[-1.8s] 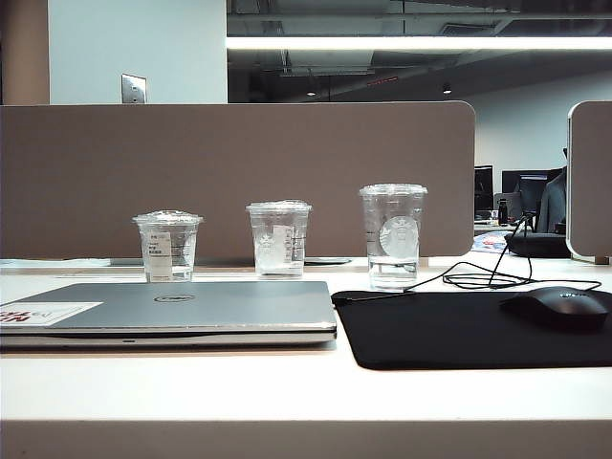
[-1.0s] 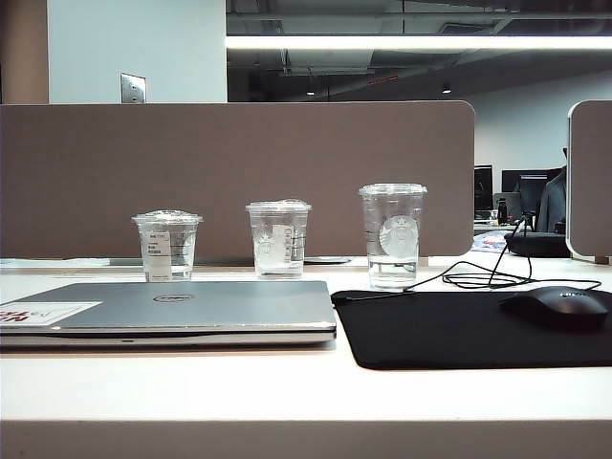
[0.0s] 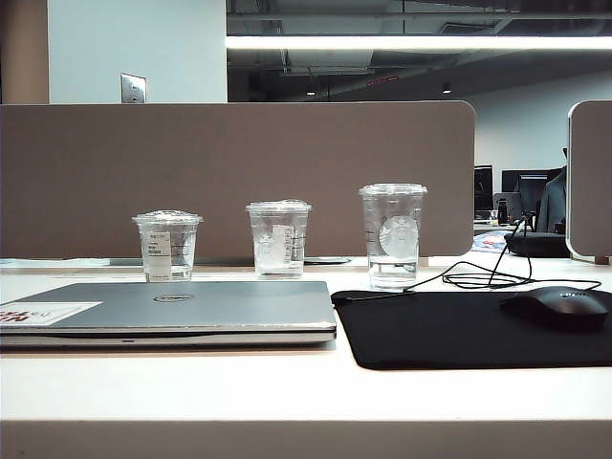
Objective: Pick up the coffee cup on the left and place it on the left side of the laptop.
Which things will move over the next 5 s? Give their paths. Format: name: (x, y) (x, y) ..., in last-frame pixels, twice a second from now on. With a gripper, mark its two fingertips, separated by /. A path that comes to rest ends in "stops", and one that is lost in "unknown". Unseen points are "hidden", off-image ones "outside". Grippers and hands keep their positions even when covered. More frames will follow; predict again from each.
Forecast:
small clear plastic coffee cup: (168, 249) (168, 249) (168, 249) (168, 249) (168, 249) (169, 248) (171, 247) (174, 246) (176, 247) (178, 247) (174, 215)
robot's left gripper: outside (18, 100)/(24, 99) (93, 160)/(98, 159) (107, 206)/(172, 191) (136, 240)/(195, 228) (141, 259)/(199, 250) (136, 263)/(194, 254) (150, 248)/(206, 240) (154, 256)/(208, 248) (169, 255)/(194, 251) (168, 220)/(194, 217)
robot's right gripper: outside outside (511, 13)/(511, 13) (513, 13)/(513, 13) (512, 15)/(512, 15) (512, 21)/(512, 21) stops

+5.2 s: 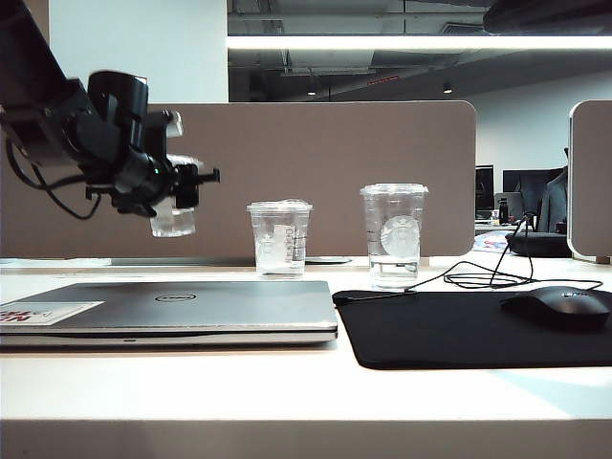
small clear plastic coffee cup: (172, 196) (85, 168) (3, 206) (0, 243) (0, 257) stops
robot's left gripper: (164, 200)/(191, 198) (82, 174)/(113, 171) outside/(23, 209) outside/(11, 246) outside/(12, 264) outside/(31, 272) outside/(10, 254) outside outside outside outside
robot's right gripper: (511, 26)/(511, 26) (491, 15)/(491, 15) (486, 12)/(486, 12) (486, 11)/(486, 11) (486, 14)/(486, 14) stops

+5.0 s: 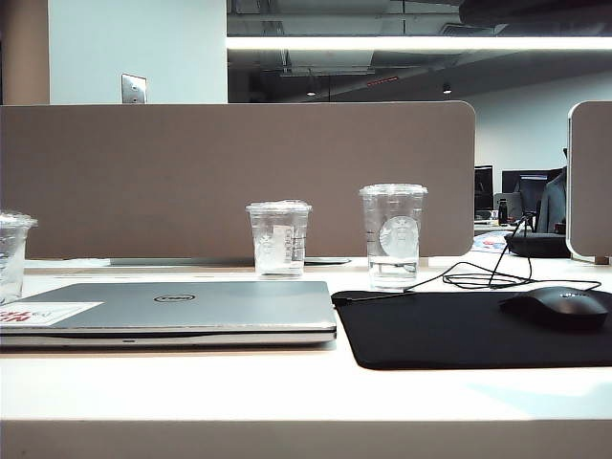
robot's right gripper: (487, 17)/(487, 17) (487, 17)/(487, 17) (487, 20)/(487, 20) (487, 20)/(487, 20) (517, 35)/(517, 35) outside outside outside outside stops

